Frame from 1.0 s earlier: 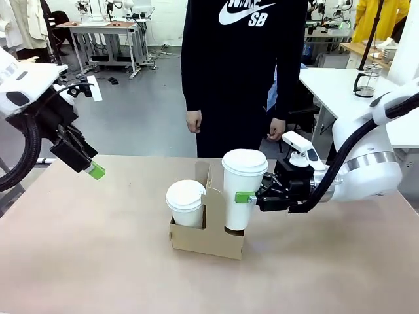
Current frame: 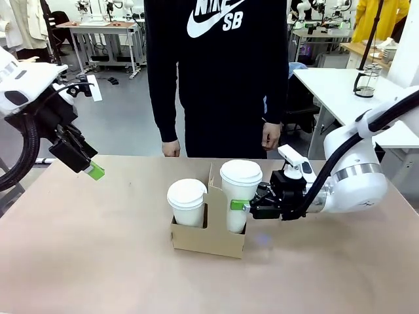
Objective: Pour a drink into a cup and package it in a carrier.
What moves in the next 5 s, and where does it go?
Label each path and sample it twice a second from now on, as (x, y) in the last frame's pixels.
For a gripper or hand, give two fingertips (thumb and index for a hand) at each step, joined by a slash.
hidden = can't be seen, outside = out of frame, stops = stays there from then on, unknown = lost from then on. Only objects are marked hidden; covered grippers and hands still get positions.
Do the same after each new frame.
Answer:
white lidded paper cup: (240, 197) (239, 210) (238, 214) (239, 213) (239, 213) (239, 213) (239, 213) (239, 213) (241, 189) (244, 149) (269, 111)
white lidded paper cup: (189, 209) (194, 210) (195, 211) (196, 209) (196, 209) (196, 209) (196, 209) (196, 209) (202, 188) (212, 152) (261, 118)
brown cardboard cup carrier: (209, 220) (214, 218) (214, 218) (214, 218) (214, 218) (214, 218) (214, 218) (214, 218) (219, 195) (227, 156) (266, 119)
hand on the left: (177, 156)/(174, 161) (186, 156)/(183, 161) (198, 155)/(194, 160) (203, 155)/(199, 159) (203, 155)/(199, 158) (202, 155)/(198, 159) (219, 139)/(217, 145) (227, 161)/(219, 166) (229, 159)/(220, 163) (234, 118)/(230, 124) (275, 88)/(270, 92)
hand on the right: (264, 145)/(265, 149) (267, 150)/(268, 155) (278, 154)/(278, 158) (274, 155)/(275, 158) (275, 153)/(274, 157) (274, 154)/(273, 157) (276, 153)/(273, 156) (276, 147)/(273, 151) (272, 142)/(269, 146) (268, 139)/(264, 144) outside
robot's right gripper: (223, 186)/(230, 203) (223, 202)/(232, 220) (229, 196)/(240, 219) (255, 188)/(264, 210) (343, 172)/(337, 184) (364, 174)/(356, 183) stops

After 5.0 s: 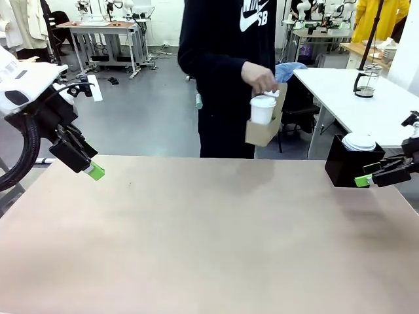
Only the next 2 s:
white lidded paper cup: (269, 111) (303, 92) (354, 89) (362, 89) (370, 88)
white lidded paper cup: (261, 118) (319, 97) (378, 86) (384, 86) (390, 87)
brown cardboard cup carrier: (266, 119) (310, 98) (365, 90) (373, 89) (381, 88)
hand on the left: (275, 88)/(270, 92) (319, 70)/(316, 75) (386, 63)/(382, 67) (387, 69)/(383, 76) (389, 75)/(384, 85)

